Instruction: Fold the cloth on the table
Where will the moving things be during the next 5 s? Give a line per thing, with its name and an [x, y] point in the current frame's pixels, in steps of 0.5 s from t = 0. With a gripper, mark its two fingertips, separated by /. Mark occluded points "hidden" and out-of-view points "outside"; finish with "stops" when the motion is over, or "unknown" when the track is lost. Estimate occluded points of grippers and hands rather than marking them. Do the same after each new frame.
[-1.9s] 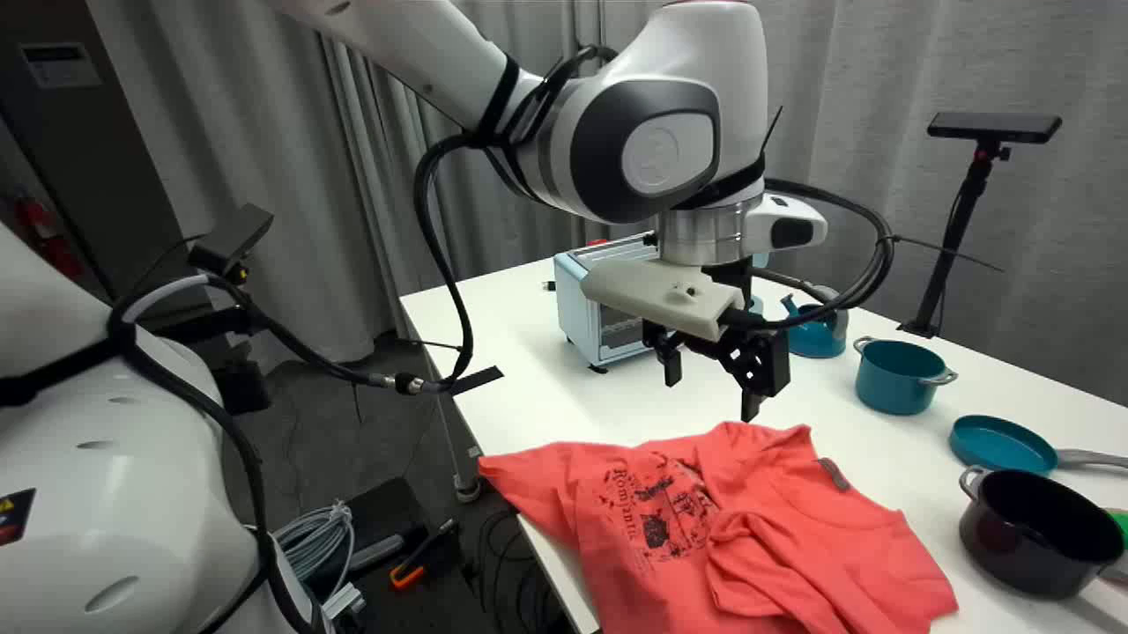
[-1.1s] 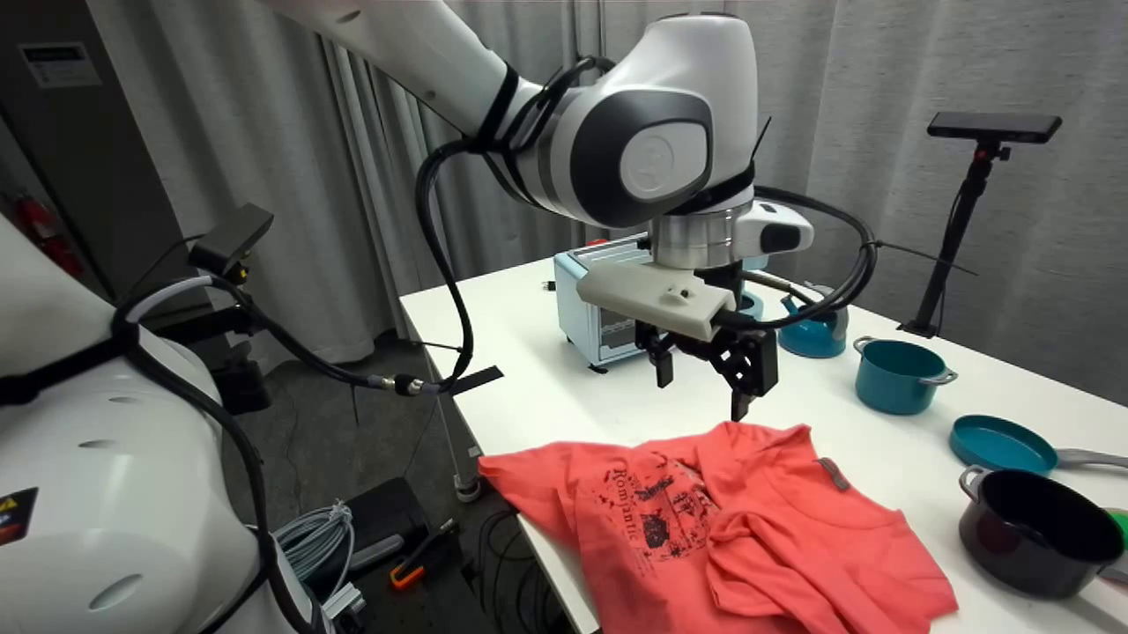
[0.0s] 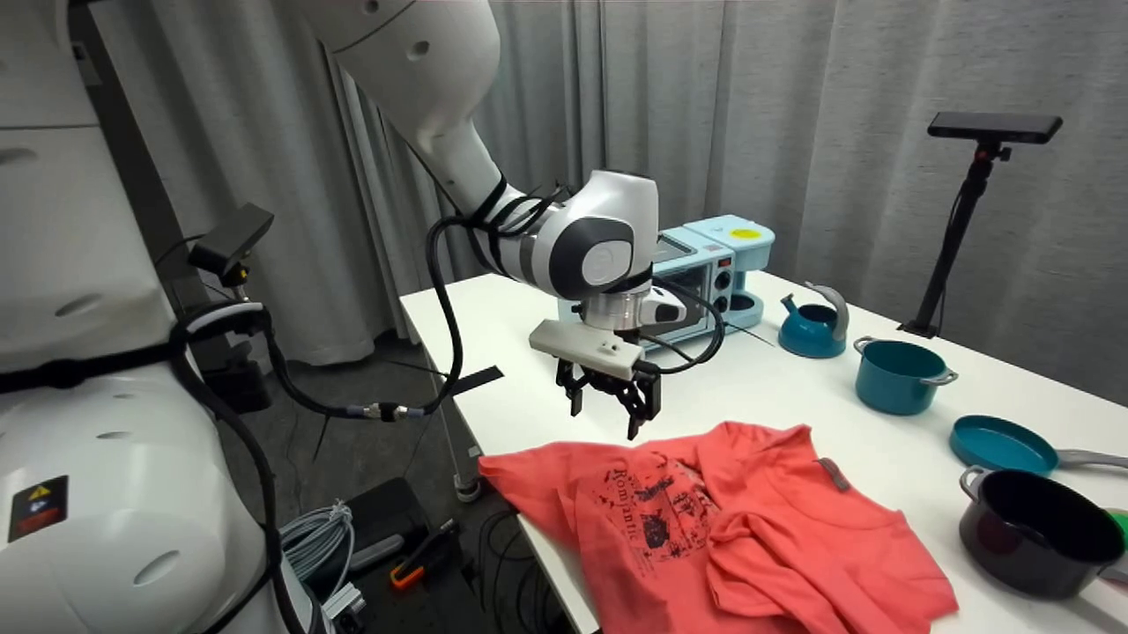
red printed shirt: [726, 534] [726, 534] [726, 534] [725, 532] [724, 531] [726, 530] [731, 530] [734, 524] [739, 519] [752, 526] [754, 528]
gripper: [631, 434]/[579, 413] [630, 436]/[578, 415] [625, 453]/[574, 435] [598, 455]/[548, 442] [582, 461]/[539, 449] [567, 456]/[553, 452] [584, 432]/[579, 431] [653, 399]/[648, 397] [744, 362]/[738, 361] [805, 363]/[783, 360] [756, 382]/[707, 374]

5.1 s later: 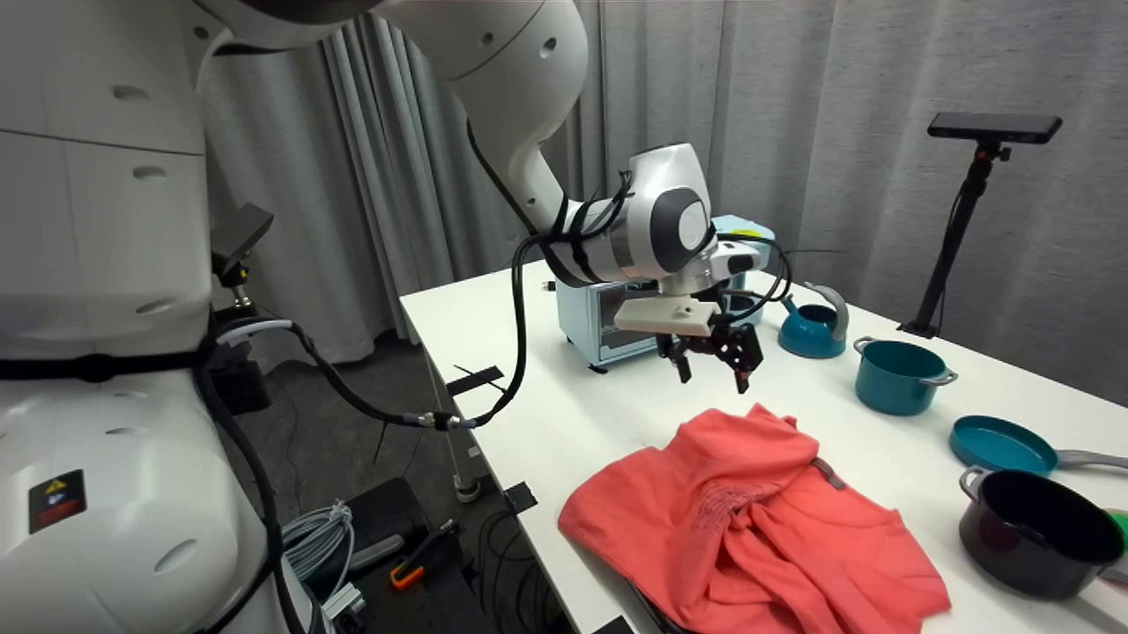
red printed shirt: [754, 528] [754, 528] [754, 528] [755, 528] [758, 527] [761, 525] [762, 525] [763, 525] [764, 525] [772, 526] [784, 528]
gripper: [743, 387]/[691, 379] [675, 434]/[621, 423] [644, 471]/[588, 460] [623, 498]/[569, 486] [606, 519]/[571, 510] [594, 506]/[578, 503] [594, 502]/[579, 500] [612, 499]/[570, 497] [592, 509]/[588, 509] [605, 502]/[604, 502] [704, 459]/[703, 459]

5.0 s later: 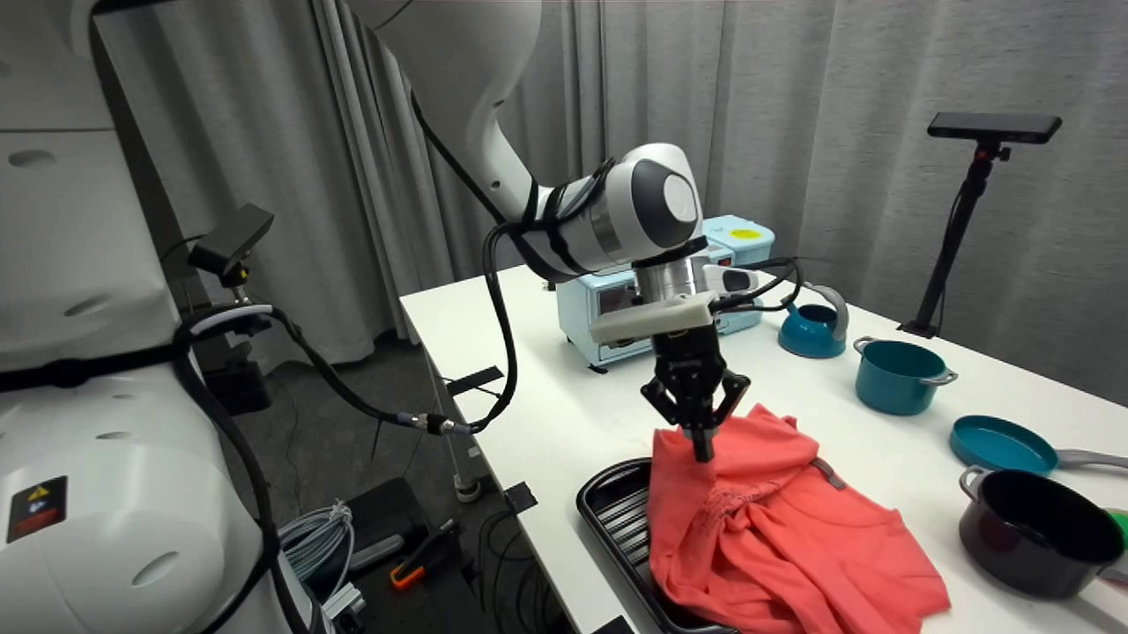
red printed shirt: [784, 528] [801, 526] [818, 523] [811, 531] [811, 532] [811, 532] [811, 532] [824, 532] [828, 507] stops
gripper: [704, 459]/[703, 459] [842, 439]/[840, 439] [987, 469]/[985, 469] [1001, 454]/[952, 455] [902, 408]/[833, 401] [834, 467]/[778, 434] [809, 526]/[761, 479] [811, 517]/[763, 472] [820, 468]/[773, 432] [820, 417]/[774, 388] [777, 400]/[734, 374]

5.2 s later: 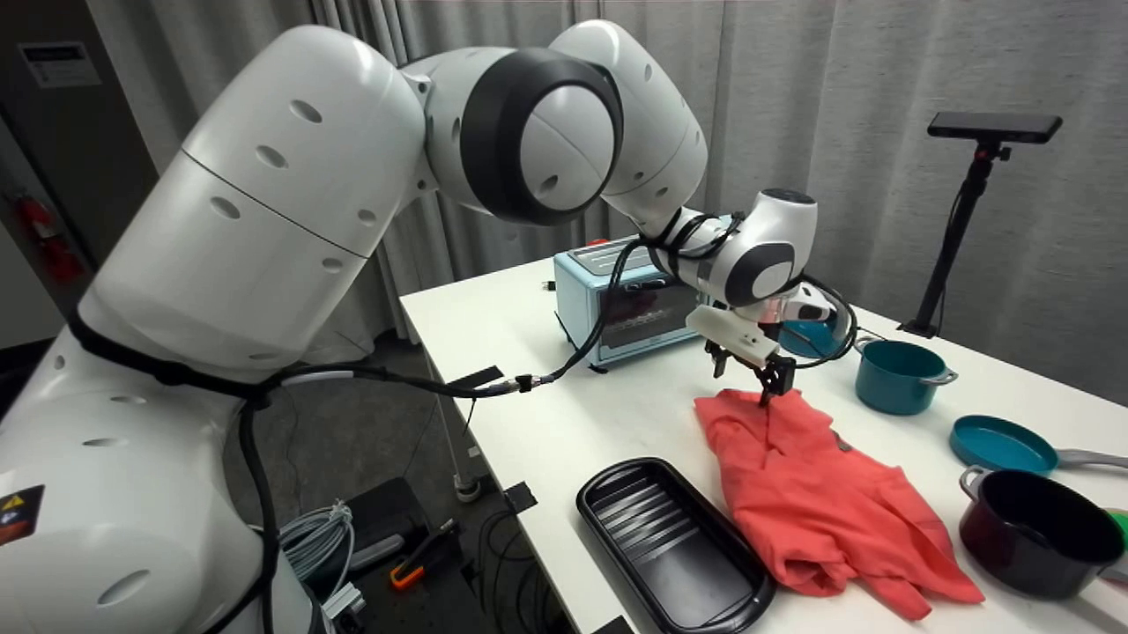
red printed shirt: [828, 502] [828, 502] [825, 499] [816, 488] [801, 469] [780, 444] [780, 454] [785, 474] stops
gripper: [762, 404]/[721, 378] [752, 423]/[711, 396] [743, 425]/[716, 408] [731, 412]/[724, 408] [723, 389]/[716, 385] [732, 339]/[725, 335] [768, 377]/[760, 373] [796, 470]/[786, 461] [838, 488]/[790, 452] [845, 442]/[774, 407] [835, 381]/[758, 356]

